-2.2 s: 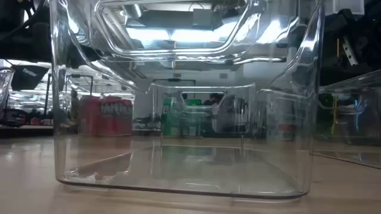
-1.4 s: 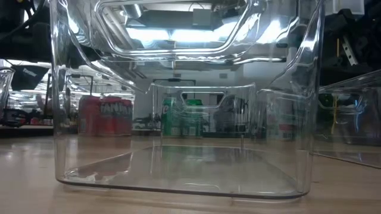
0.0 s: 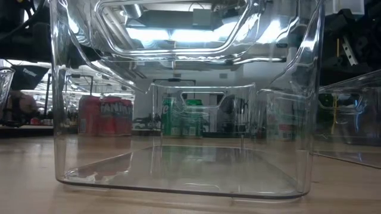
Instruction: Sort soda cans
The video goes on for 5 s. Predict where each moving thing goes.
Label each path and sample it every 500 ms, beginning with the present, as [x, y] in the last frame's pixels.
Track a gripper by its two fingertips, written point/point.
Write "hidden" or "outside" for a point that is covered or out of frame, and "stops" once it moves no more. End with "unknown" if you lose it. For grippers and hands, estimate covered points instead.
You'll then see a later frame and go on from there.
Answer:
robot's left gripper: [104, 56]/[103, 54] [104, 54]/[103, 52] [108, 28]/[108, 25] [132, 29]/[137, 25] [149, 39]/[158, 35] [156, 39]/[165, 35] [167, 55]/[179, 46] [172, 67]/[184, 59] [165, 91]/[180, 86] [165, 101]/[180, 97] [165, 110]/[180, 107]
robot's right gripper: [315, 68]/[304, 36] [310, 69]/[301, 37] [301, 59]/[298, 30] [301, 59]/[298, 30] [301, 56]/[299, 27] [301, 56]/[299, 27] [301, 57]/[299, 28] [301, 60]/[299, 29] [302, 66]/[298, 34] stops

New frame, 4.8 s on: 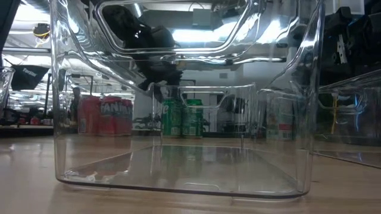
clear plastic bin: [186, 95] [186, 95] [186, 95] [186, 95] [186, 95] [186, 95] [186, 95] [169, 95] [155, 95] stops
green Sprite can: [171, 117] [171, 117] [171, 117] [173, 96] [175, 46] [172, 27] [173, 69] [173, 87] [172, 100] [171, 108] [171, 108]
robot's left gripper: [165, 104]/[180, 101] [167, 114]/[182, 112] [169, 114]/[179, 114] [171, 89]/[180, 87] [177, 38]/[183, 27] [171, 25]/[173, 1] [177, 65]/[182, 49] [180, 94]/[185, 84] [178, 96]/[181, 85] [183, 73]/[187, 56] [190, 49]/[202, 36]

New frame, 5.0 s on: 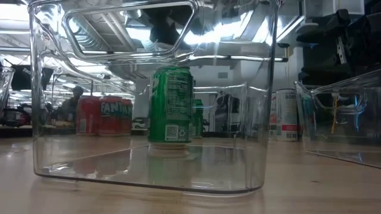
green Sprite can: [192, 118] [192, 118] [192, 118] [192, 118] [192, 118] [192, 118] [192, 118] [192, 118] [192, 118] [195, 113] [198, 109]
robot's left gripper: [190, 49]/[202, 36] [192, 46]/[206, 33] [191, 43]/[206, 31] [188, 60]/[206, 52] [184, 74]/[202, 69] [191, 89]/[209, 86] [186, 95]/[204, 92] [188, 103]/[206, 100] [188, 112]/[206, 110] [190, 111]/[204, 110] [194, 105]/[207, 104]
robot's right gripper: [302, 67]/[297, 37] [303, 73]/[297, 43] [304, 77]/[297, 46] stops

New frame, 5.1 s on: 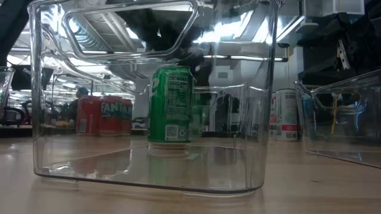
clear plastic bin: [154, 95] [154, 95] [154, 95] [153, 95] [151, 95] [145, 94] [141, 93] [141, 93] [139, 93] [155, 93] [158, 93]
green Sprite can: [199, 108] [207, 67] [213, 39] [214, 42] [213, 62] [214, 82] [214, 95] [213, 96] [214, 105] [220, 107] [220, 108]
robot's left gripper: [197, 97]/[210, 95] [207, 53]/[219, 44] [213, 24]/[223, 6] [212, 28]/[222, 7] [219, 52]/[229, 31] [220, 77]/[228, 62] [224, 88]/[230, 78] [223, 89]/[230, 79] [223, 92]/[224, 81] [225, 58]/[228, 43] [220, 42]/[226, 24]

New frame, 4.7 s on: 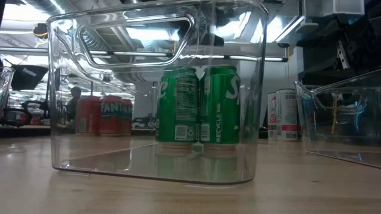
robot's left gripper: [222, 43]/[226, 25] [218, 44]/[226, 28] [211, 48]/[221, 41] [175, 76]/[189, 79] [163, 88]/[179, 84] [167, 95]/[183, 91] [167, 102]/[184, 99] [166, 109]/[183, 107] [166, 115]/[183, 114] [168, 115]/[180, 115] [173, 106]/[186, 104]

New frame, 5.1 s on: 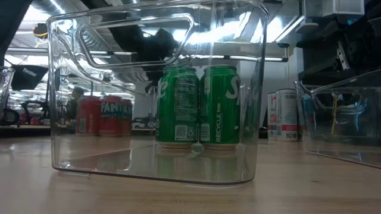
green Sprite can: hidden [185, 77] [187, 39] [178, 25] [167, 17] [163, 46] [157, 83] [155, 96] [153, 100] stops
robot's left gripper: [176, 100]/[188, 98] [184, 68]/[196, 64] [191, 29]/[200, 16] [190, 1]/outside outside [189, 42]/[183, 19] [186, 75]/[181, 64] [179, 97]/[176, 90] [183, 93]/[178, 86] [188, 30]/[186, 8] [193, 19]/[200, 4]

